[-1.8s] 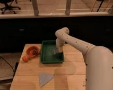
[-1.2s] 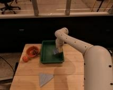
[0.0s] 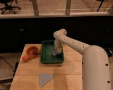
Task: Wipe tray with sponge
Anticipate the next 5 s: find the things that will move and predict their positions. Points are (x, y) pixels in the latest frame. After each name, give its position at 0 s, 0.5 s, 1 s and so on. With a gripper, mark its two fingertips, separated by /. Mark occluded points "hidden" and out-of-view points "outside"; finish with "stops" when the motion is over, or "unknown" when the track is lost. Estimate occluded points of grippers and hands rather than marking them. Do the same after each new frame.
robot's right gripper: (57, 51)/(57, 51) (57, 52)/(56, 51) (57, 52)/(56, 51) (56, 52)/(56, 52) stops

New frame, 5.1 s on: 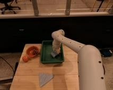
blue-gray sponge: (55, 53) (55, 53) (55, 53) (55, 53) (52, 54) (49, 56) (52, 58) (52, 56) (50, 57) (51, 57) (54, 54)
robot's right gripper: (55, 52)/(55, 52) (55, 52)/(55, 52) (55, 52)/(55, 52) (55, 52)/(55, 52) (53, 52)/(52, 52) (49, 55)/(48, 55) (53, 57)/(52, 57) (53, 53)/(53, 53) (49, 54)/(49, 53) (50, 57)/(50, 57) (54, 53)/(54, 53)

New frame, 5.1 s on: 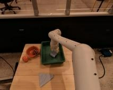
blue-gray sponge: (54, 53) (50, 55) (53, 58) (55, 55) (49, 56) (50, 57) (56, 55) (51, 56) (48, 57) (53, 56) (53, 55)
robot's right gripper: (54, 52)/(53, 52) (50, 54)/(49, 54) (53, 57)/(52, 57) (54, 53)/(54, 53) (48, 55)/(48, 55) (50, 56)/(49, 56) (55, 54)/(55, 54) (51, 55)/(50, 55) (48, 57)/(47, 57) (54, 56)/(53, 56) (53, 54)/(52, 54)

